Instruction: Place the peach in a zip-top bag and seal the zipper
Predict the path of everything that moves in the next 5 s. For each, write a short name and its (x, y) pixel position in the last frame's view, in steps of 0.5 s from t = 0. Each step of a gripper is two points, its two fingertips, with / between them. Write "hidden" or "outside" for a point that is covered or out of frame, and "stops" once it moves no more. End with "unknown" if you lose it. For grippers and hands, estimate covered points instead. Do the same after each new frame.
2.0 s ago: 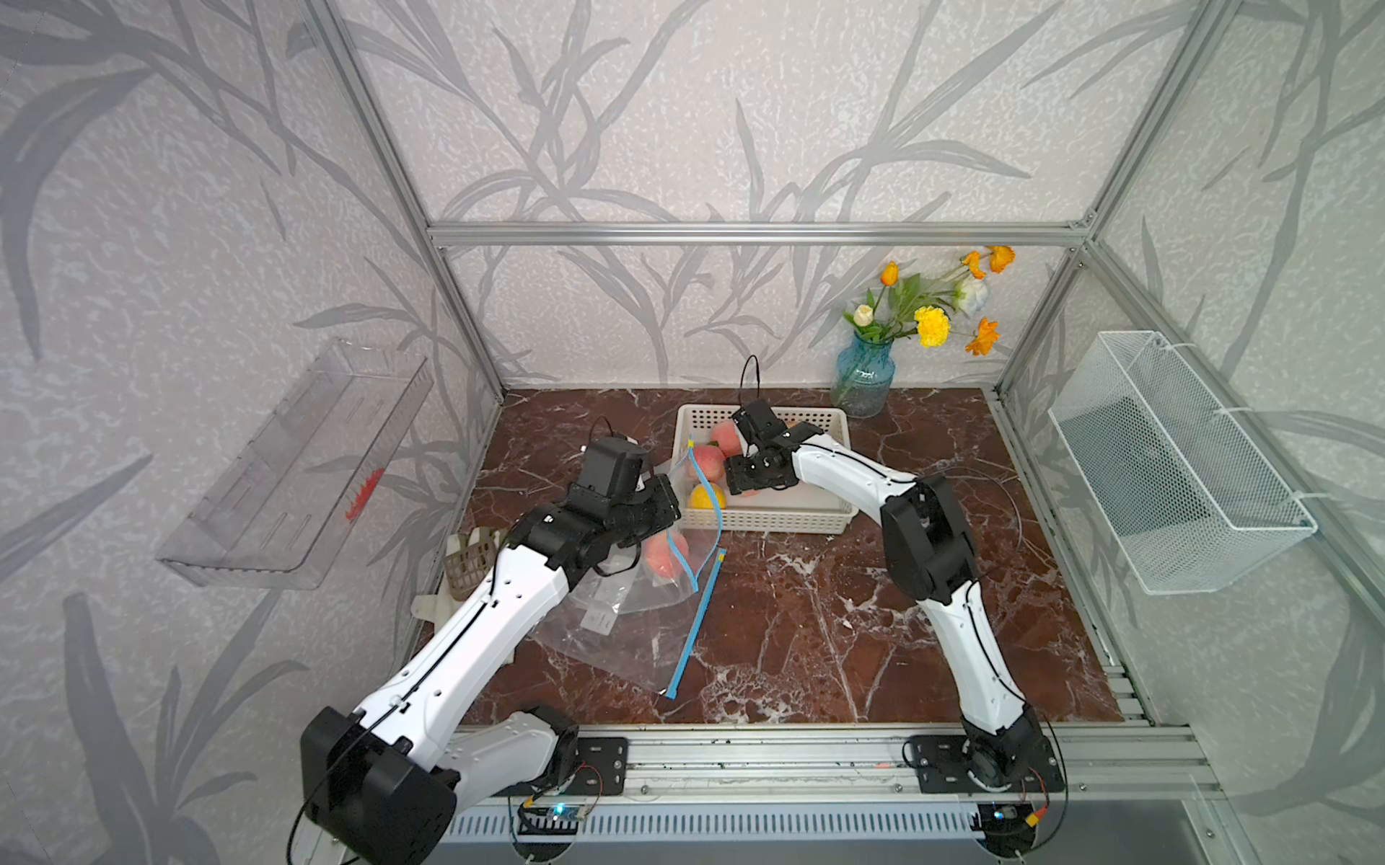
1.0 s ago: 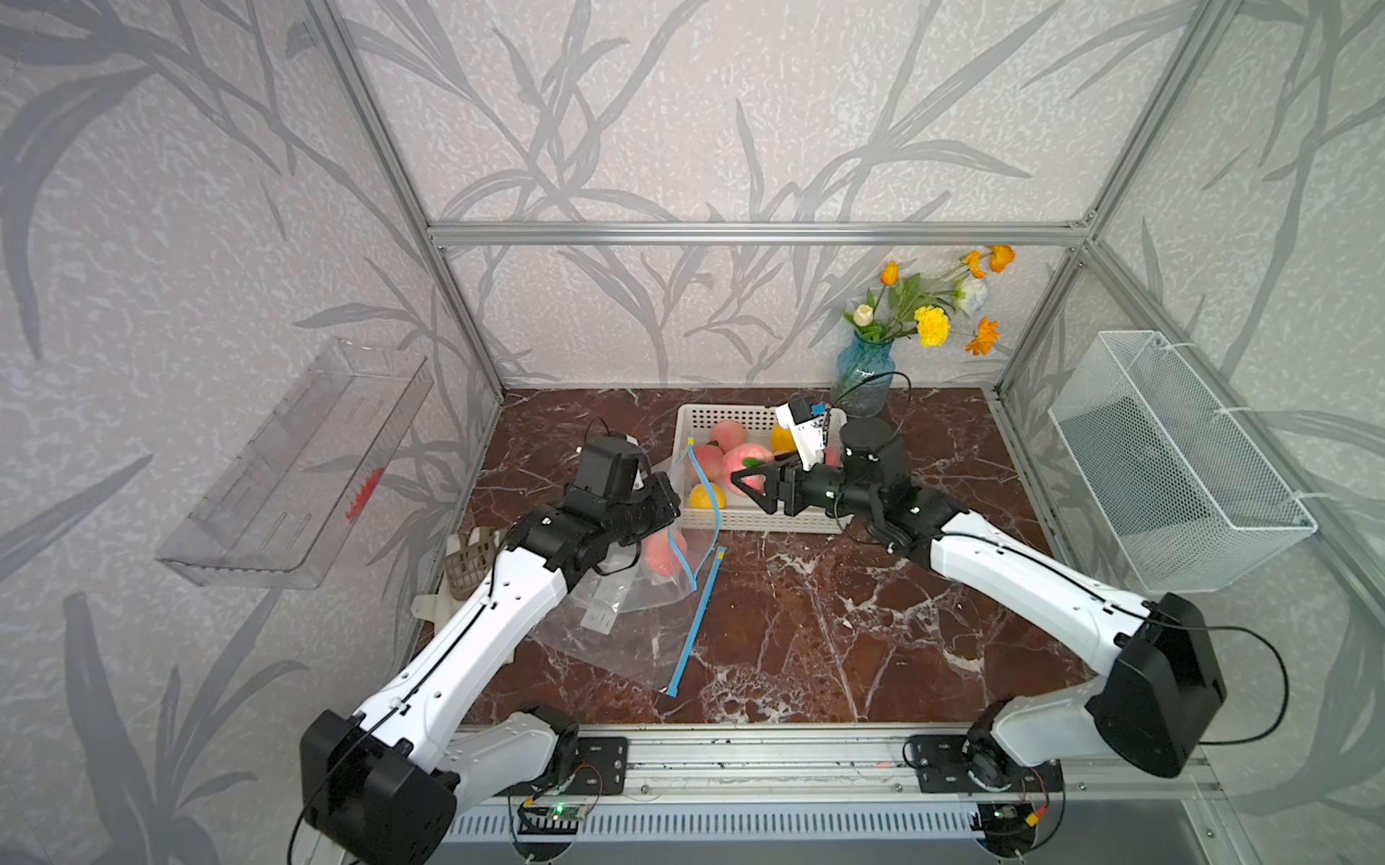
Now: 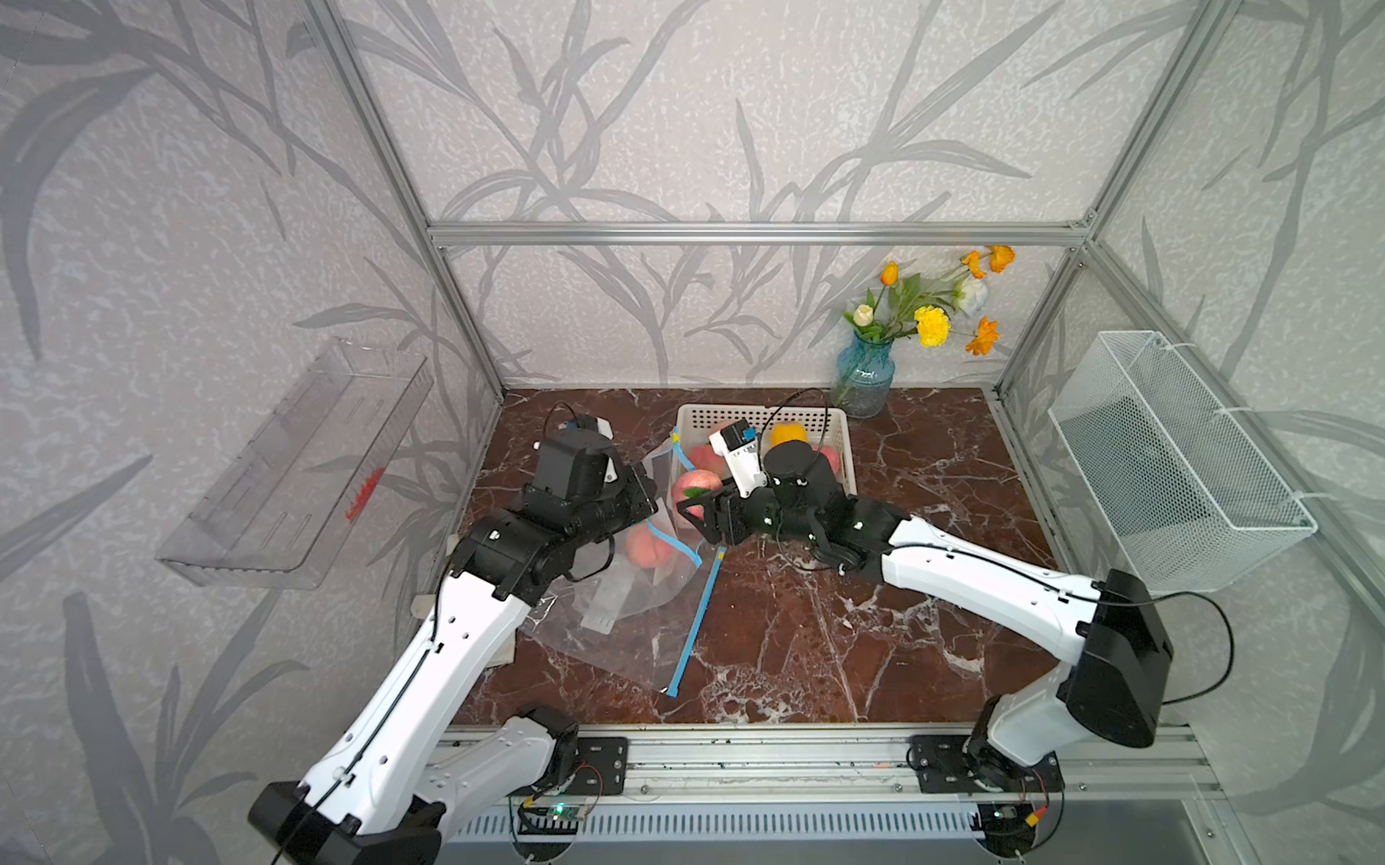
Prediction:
clear zip-top bag with blue zipper: (636, 538) (630, 523) (634, 525) (628, 519) (619, 495) (610, 519) (620, 538) (625, 549) (627, 549) (635, 551) (643, 553)
pink peach: (647, 545) (628, 521) (638, 523) (621, 551) (632, 525) (595, 558) (599, 565) (602, 569) stops
pink peach: (697, 493) (690, 480) (671, 528) (641, 580) (649, 554) (615, 586) (616, 600) (617, 608) stops
yellow peach: hidden hidden hidden (706, 497) (706, 497) (706, 497) hidden hidden (718, 497) (747, 484) (724, 492)
robot's left gripper: (652, 486)/(653, 485) (645, 469)/(646, 468) (650, 475)/(651, 474) (627, 475)/(628, 474) (602, 463)/(603, 462) (615, 470)/(616, 469) (662, 500)/(663, 499) (658, 497)/(659, 497) (659, 500)/(660, 499) (674, 500)/(675, 500) (691, 501)/(692, 500)
robot's right gripper: (679, 506)/(709, 490) (671, 495)/(702, 475) (663, 500)/(700, 475) (699, 501)/(740, 474) (726, 488)/(773, 477) (702, 498)/(750, 493) (689, 497)/(734, 494) (696, 502)/(735, 499) (703, 502)/(737, 498) (732, 473)/(766, 470) (718, 491)/(746, 484)

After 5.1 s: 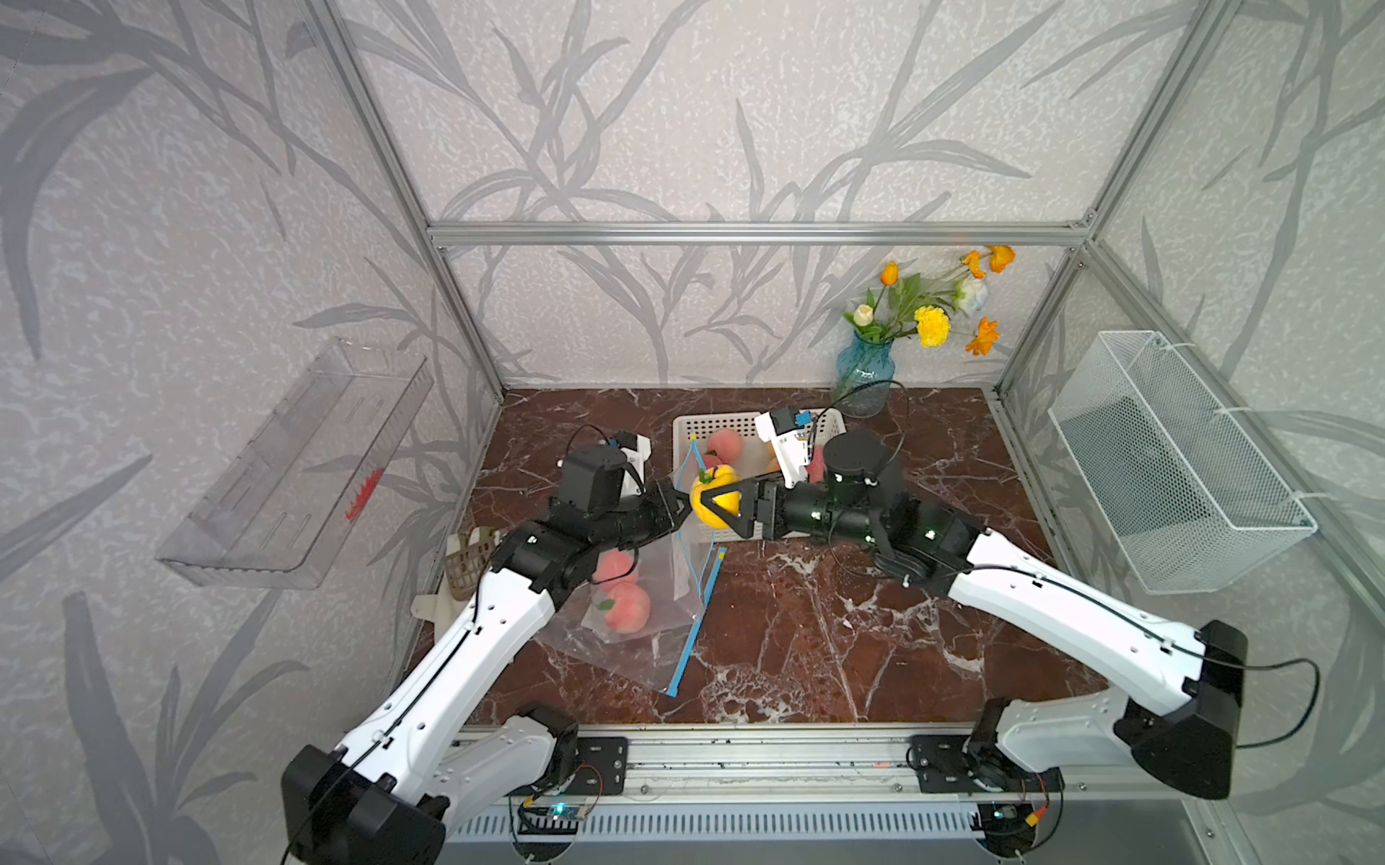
clear zip-top bag with blue zipper: (645, 554) (648, 555) (654, 551) (655, 548) (659, 540) (658, 523) (632, 510) (621, 554) (639, 565) stops
pink peach: (612, 571) (618, 573) (624, 571) (628, 569) (638, 560) (638, 558) (649, 560) (586, 569) (602, 569) stops
pink peach: (625, 608) (629, 607) (636, 605) (637, 603) (649, 593) (651, 588) (654, 584) (597, 610) stops
yellow peach: (716, 495) (710, 492) (713, 506) (722, 516) (699, 531) (675, 538) (643, 536) (619, 569) (634, 571) stops
robot's left gripper: (693, 502)/(694, 501) (697, 505)/(697, 505) (699, 500)/(700, 500) (681, 490)/(682, 490) (675, 488)/(676, 488) (647, 484)/(648, 484) (610, 471)/(612, 471) (649, 509)/(650, 508) (682, 511)/(683, 511) stops
robot's right gripper: (703, 495)/(731, 488) (696, 486)/(725, 482) (701, 505)/(733, 499) (707, 515)/(743, 502) (693, 517)/(739, 494) (733, 496)/(782, 471) (761, 486)/(814, 475) (764, 485)/(816, 481) (762, 477)/(808, 477) (764, 469)/(801, 470) (768, 473)/(797, 473)

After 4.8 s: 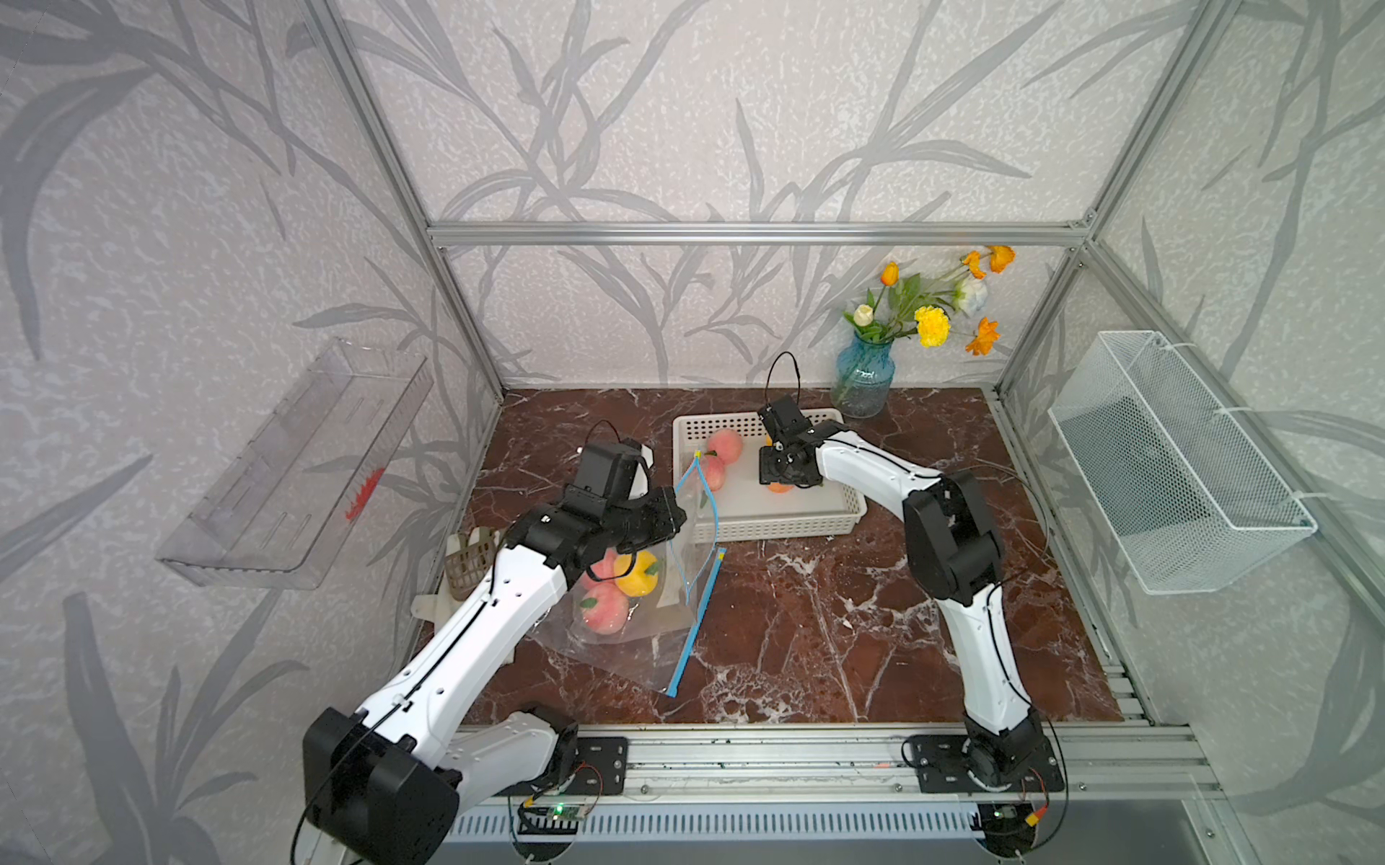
clear zip-top bag with blue zipper: (641, 567) (641, 567) (641, 567) (641, 567) (641, 567) (639, 565) (637, 551) (641, 515) (649, 493) stops
pink peach: (602, 569) (602, 569) (602, 569) (602, 569) (602, 569) (600, 570) (594, 571) (610, 551) (632, 537) (643, 540) (646, 548)
pink peach: (604, 608) (604, 608) (602, 608) (600, 608) (599, 608) (599, 609) (598, 608) (620, 584) (648, 568) (664, 570) (672, 577)
yellow peach: (636, 573) (636, 573) (635, 572) (633, 571) (632, 571) (630, 571) (621, 566) (630, 537) (646, 519) (656, 524) (657, 531)
orange-red peach: (779, 476) (776, 466) (748, 463) (715, 491) (712, 514) (700, 537) (680, 532) (664, 543) (663, 555) (675, 556) (683, 560)
robot's left gripper: (684, 517)/(685, 516) (684, 518)/(685, 518) (683, 515)/(684, 514) (685, 511)/(686, 510) (683, 509)/(685, 509) (680, 508)/(681, 507) (663, 499)/(664, 499) (624, 449)/(625, 448) (641, 447)/(641, 446) stops
robot's right gripper: (767, 471)/(797, 472) (771, 479)/(800, 479) (744, 452)/(771, 451) (695, 502)/(720, 491) (702, 514)/(729, 503) (690, 537)/(728, 514) (713, 531)/(757, 499) (703, 556)/(740, 513) (691, 567)/(721, 523) (677, 540)/(699, 517) (684, 519)/(687, 515)

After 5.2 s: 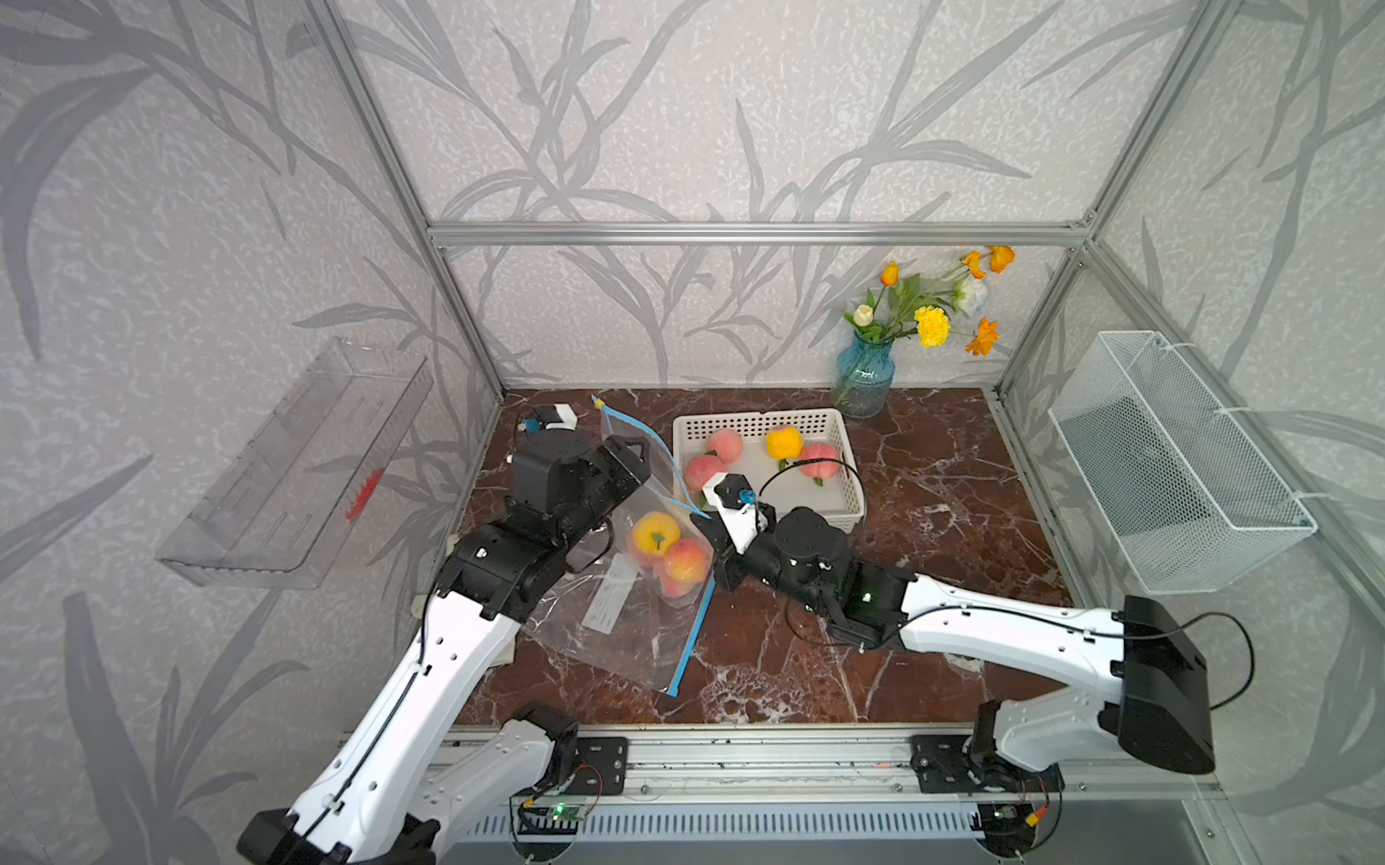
clear zip-top bag with blue zipper: (654, 506) (711, 511) (768, 517) (774, 517) (776, 514) (779, 511) (781, 511) (782, 513) (783, 513) (782, 516) (774, 525)
pink peach: (647, 554) (694, 565) (740, 577) (738, 577) (746, 570) (756, 562) (760, 561) (760, 562) (760, 564) (760, 573) (745, 580)
pink peach: (675, 582) (729, 587) (783, 593) (780, 596) (789, 585) (801, 570) (805, 567) (803, 571) (803, 573) (801, 573) (788, 577)
yellow peach: (656, 534) (710, 544) (764, 554) (762, 554) (769, 548) (777, 540) (781, 541) (782, 543) (782, 542) (778, 541) (770, 549)
orange-red peach: (686, 562) (748, 563) (809, 564) (806, 572) (814, 562) (825, 548) (829, 546) (829, 549) (829, 547) (822, 536) (812, 544)
robot's left gripper: (625, 461)/(646, 442) (600, 471)/(652, 451) (642, 504)/(691, 506) (676, 468)/(721, 479) (684, 440)/(720, 453) (699, 462)/(718, 477) (703, 470)/(712, 478) (705, 464)/(711, 469) (712, 465)/(713, 466) (735, 477)/(736, 478) (749, 483)/(749, 484)
robot's right gripper: (692, 517)/(693, 515) (774, 474)/(776, 473) (835, 476)/(837, 475) (836, 483)/(837, 482) (835, 481)/(836, 479) (846, 469)/(848, 468) (853, 465)/(855, 464) (855, 470)/(856, 469) (859, 474)/(891, 457) (808, 471)/(836, 433) (753, 485)/(761, 441)

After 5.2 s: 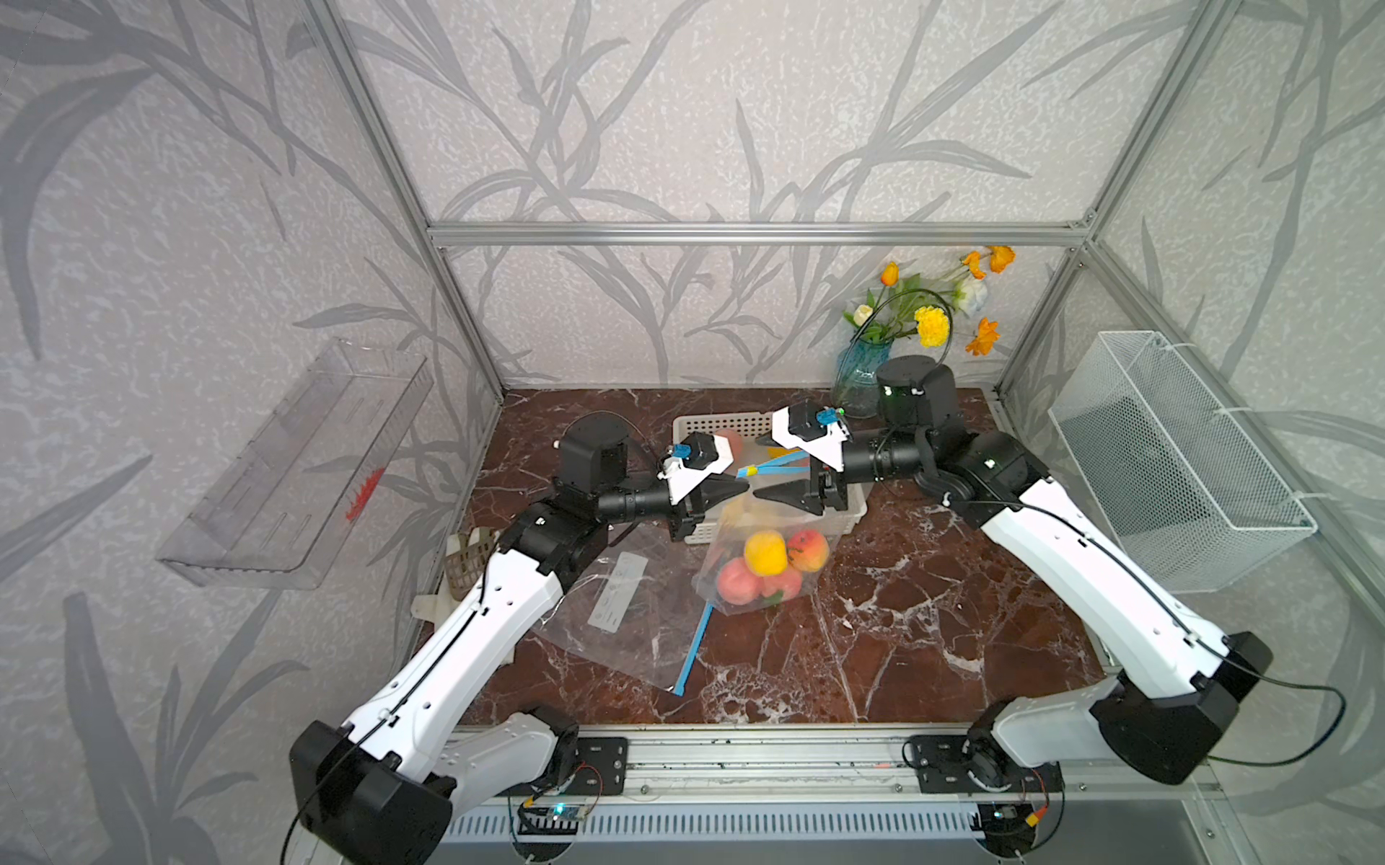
robot's left gripper: (748, 487)/(748, 488) (747, 489)/(748, 491) (745, 485)/(747, 493) (748, 487)/(748, 489) (745, 490)/(745, 491) (739, 475)/(747, 497) (747, 464)/(755, 490) (750, 474)/(751, 476) (715, 464)/(716, 465) (693, 452)/(694, 453) (687, 453)/(688, 453)
robot's right gripper: (754, 493)/(756, 444) (745, 493)/(743, 470) (746, 487)/(745, 480) (746, 487)/(745, 480) (762, 485)/(762, 478) (774, 481)/(774, 473) (768, 485)/(768, 477) (766, 482)/(767, 475) (804, 484)/(806, 476) (833, 482)/(836, 475) (844, 483)/(847, 476)

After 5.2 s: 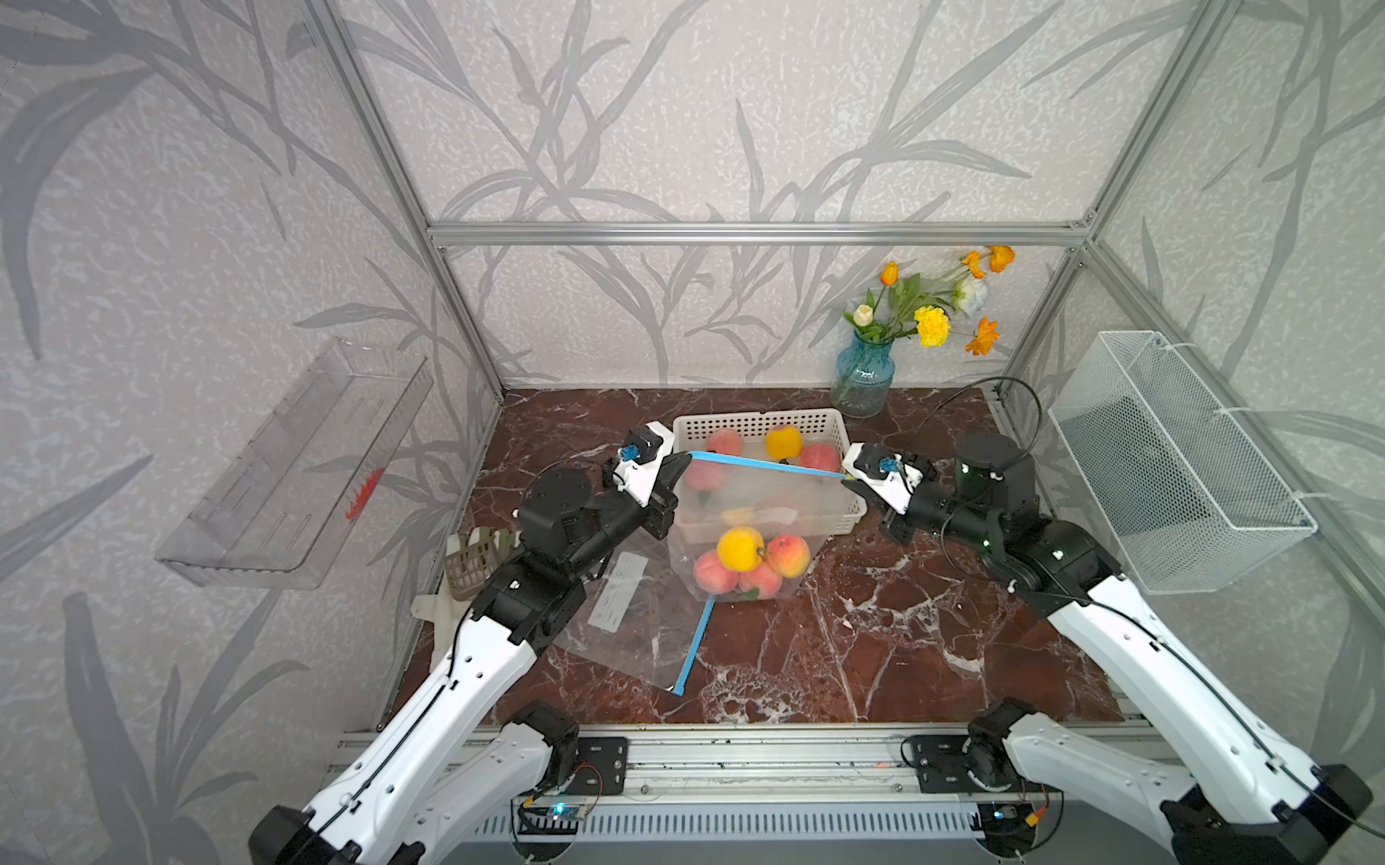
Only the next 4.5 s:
clear zip-top bag with blue zipper: (760, 523) (696, 492) (639, 446) (612, 429) (563, 456) (550, 466) stops
pink peach: (716, 571) (646, 557) (598, 522) (619, 475) (613, 476) stops
pink peach: (760, 575) (689, 559) (634, 515) (636, 454) (621, 447) stops
yellow peach: (740, 549) (672, 525) (619, 483) (612, 440) (585, 457) hidden (576, 463) stops
orange-red peach: (788, 556) (717, 529) (656, 478) (630, 423) (598, 430) stops
robot's left gripper: (685, 455)/(687, 456) (665, 438)/(666, 438) (603, 363)/(604, 363) (572, 346)/(575, 346) (492, 385)/(553, 370) (568, 485)/(618, 462) (659, 557)/(711, 565) (683, 593)/(707, 601) (688, 599)/(703, 604) (694, 601)/(696, 602)
robot's right gripper: (846, 481)/(849, 474) (838, 499)/(861, 460) (827, 504)/(859, 469) (819, 523)/(850, 504) (821, 513)/(855, 510) (810, 535)/(849, 549) (817, 542)/(856, 560) stops

